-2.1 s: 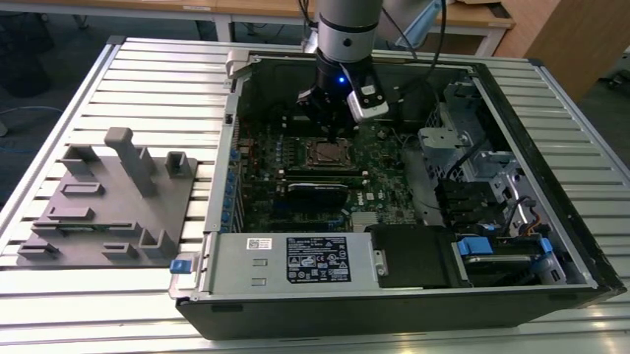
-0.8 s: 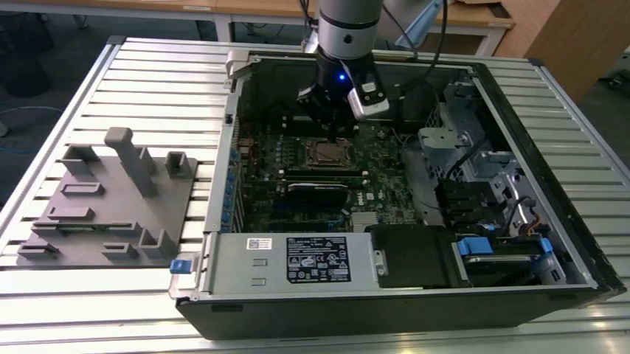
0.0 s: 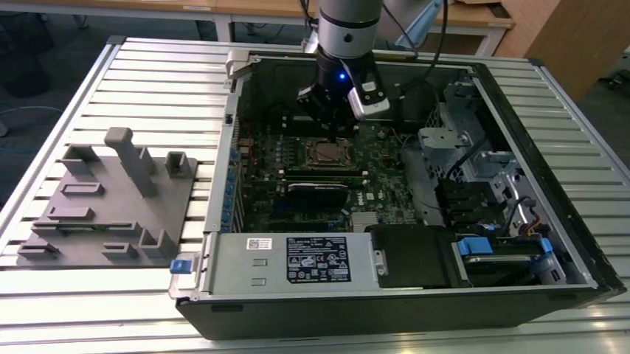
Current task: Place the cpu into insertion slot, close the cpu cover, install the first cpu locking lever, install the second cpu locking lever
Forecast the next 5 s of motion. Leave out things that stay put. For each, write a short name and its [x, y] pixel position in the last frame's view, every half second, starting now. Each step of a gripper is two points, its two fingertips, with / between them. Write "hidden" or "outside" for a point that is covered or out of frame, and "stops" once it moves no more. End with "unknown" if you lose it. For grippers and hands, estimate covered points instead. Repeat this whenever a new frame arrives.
gripper: [332, 144]/[332, 144] [332, 143]/[332, 143] [332, 143]/[332, 143] [333, 145]/[332, 145] [333, 148]/[333, 148] [334, 153]/[334, 153] [334, 157]/[334, 157] [334, 161]/[334, 161] [331, 163]/[331, 163] [327, 165]/[327, 165] [324, 166]/[324, 166]

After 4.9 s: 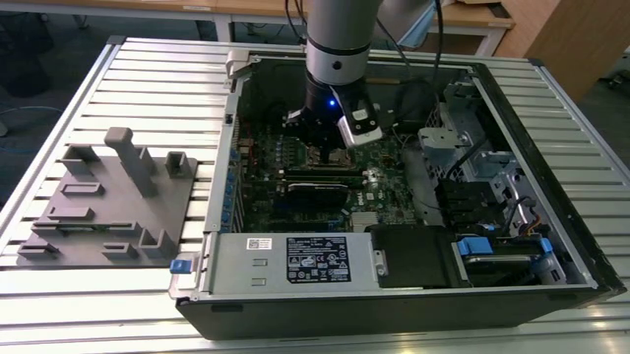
gripper: [325, 166]/[325, 166] [322, 168]/[321, 168] [319, 169]/[319, 169] [317, 171]/[317, 171] [314, 173]/[314, 173] [312, 174]/[312, 174] stops

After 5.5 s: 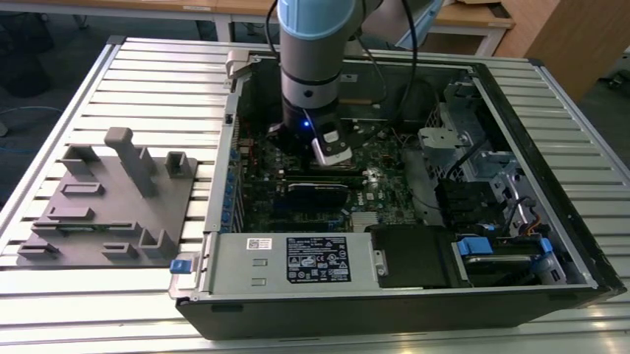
gripper: [306, 172]/[306, 172] [306, 173]/[306, 173] [306, 172]/[306, 172] [306, 169]/[306, 169] [306, 165]/[306, 165] [306, 165]/[306, 165] [311, 164]/[311, 164] [319, 164]/[319, 164] [323, 163]/[323, 163] [322, 159]/[322, 159] [322, 155]/[322, 155]

